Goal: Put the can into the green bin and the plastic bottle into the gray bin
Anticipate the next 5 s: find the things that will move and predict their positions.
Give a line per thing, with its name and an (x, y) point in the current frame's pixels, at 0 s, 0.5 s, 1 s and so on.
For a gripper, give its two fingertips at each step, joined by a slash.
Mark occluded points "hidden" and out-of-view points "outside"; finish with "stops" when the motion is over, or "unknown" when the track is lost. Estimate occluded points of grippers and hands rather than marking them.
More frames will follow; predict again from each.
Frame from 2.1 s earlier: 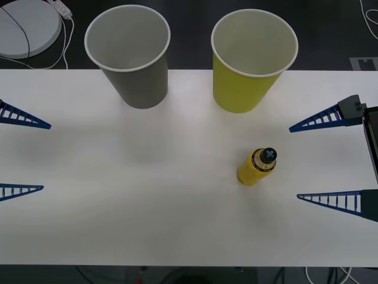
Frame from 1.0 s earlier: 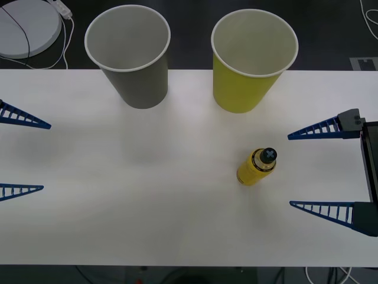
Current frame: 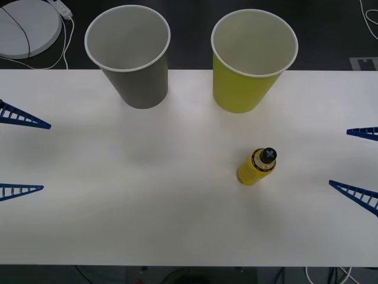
robot's right gripper: (334, 182)/(351, 135) (353, 193)/(371, 149) (343, 204)/(360, 163) (321, 202)/(338, 163) (292, 199)/(307, 162) (273, 191)/(288, 154) (255, 186)/(270, 150) (244, 181)/(260, 146) (239, 180)/(255, 145) (244, 168)/(249, 156) (245, 165)/(249, 157)

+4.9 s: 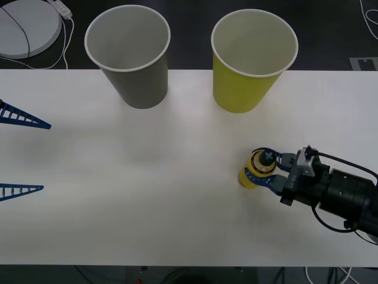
yellow plastic bottle with black cap: (257, 169) (264, 163) (280, 157) (293, 150) (294, 141) (295, 132) (296, 116) (296, 98) (289, 75) (271, 57) (243, 34)
robot's right gripper: (245, 165)/(248, 157) (250, 159)/(254, 151) (266, 152)/(270, 144) (282, 143)/(287, 135) (289, 131)/(294, 123) (281, 124)/(287, 115) (273, 105)/(279, 96) (274, 86)/(280, 77) (266, 67)/(272, 58) (248, 47)/(254, 40) (217, 25)/(223, 19)

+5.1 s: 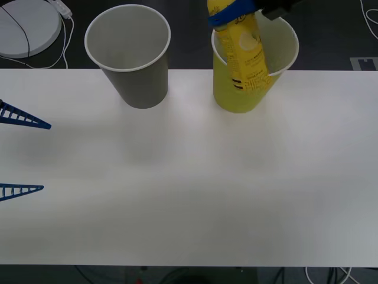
yellow plastic bottle with black cap: (239, 31) (210, 14) (184, 5) (162, 4) (138, 4) (125, 6) (125, 16) (132, 43) (126, 67) (125, 59) (136, 51)
robot's right gripper: (212, 21)/(218, 15) (184, 4)/outside outside outside outside outside outside outside outside outside (97, 12)/outside

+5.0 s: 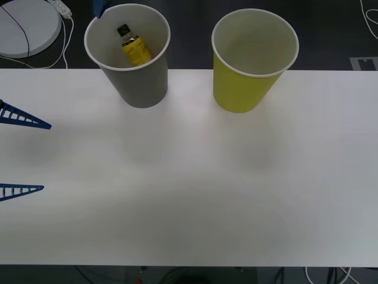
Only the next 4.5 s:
yellow plastic bottle with black cap: (136, 51) (128, 60) stops
robot's right gripper: (97, 12)/outside (114, 30)/(144, 3) (150, 63)/(167, 24) (189, 103)/(196, 54) (221, 139)/(226, 84) (247, 180)/(248, 123) (270, 197)/(268, 139) (286, 191)/(284, 135) (303, 181)/(296, 126) (308, 180)/(300, 124)

